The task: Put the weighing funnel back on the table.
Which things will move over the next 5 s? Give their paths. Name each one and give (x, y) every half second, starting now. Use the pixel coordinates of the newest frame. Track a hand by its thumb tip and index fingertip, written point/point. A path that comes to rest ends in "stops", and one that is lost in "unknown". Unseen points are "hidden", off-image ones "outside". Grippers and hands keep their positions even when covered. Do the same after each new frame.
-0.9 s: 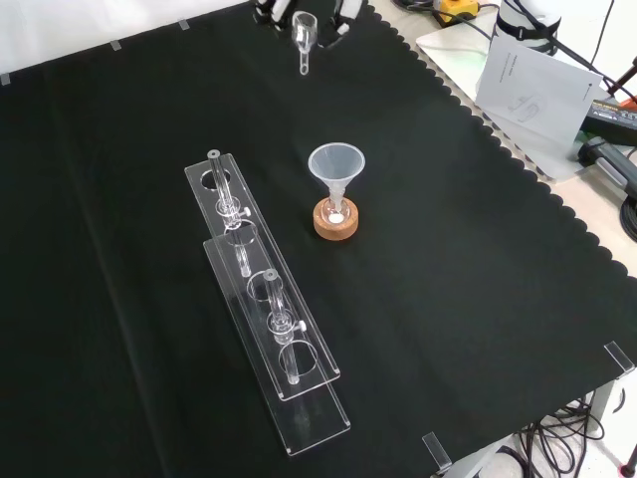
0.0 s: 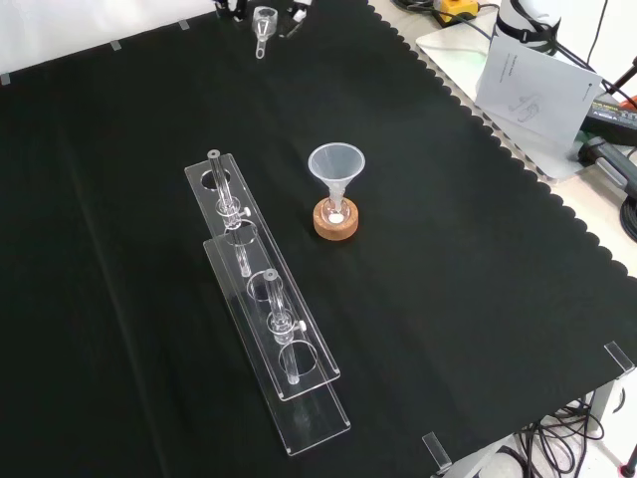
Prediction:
glass weighing funnel: (264, 27) (242, 47) (226, 89) (221, 125) (221, 144) (223, 159) (222, 169) (221, 175) (219, 176) stops
five-fingered robot hand: (282, 36)/(242, 18) (260, 53)/(220, 40) (245, 93)/(205, 85) (241, 129)/(200, 123) (242, 148)/(200, 144) (243, 163)/(202, 160) (242, 173)/(201, 170) (242, 178)/(201, 175) (242, 179)/(197, 176) (247, 178)/(187, 185) (256, 158)/(186, 165)

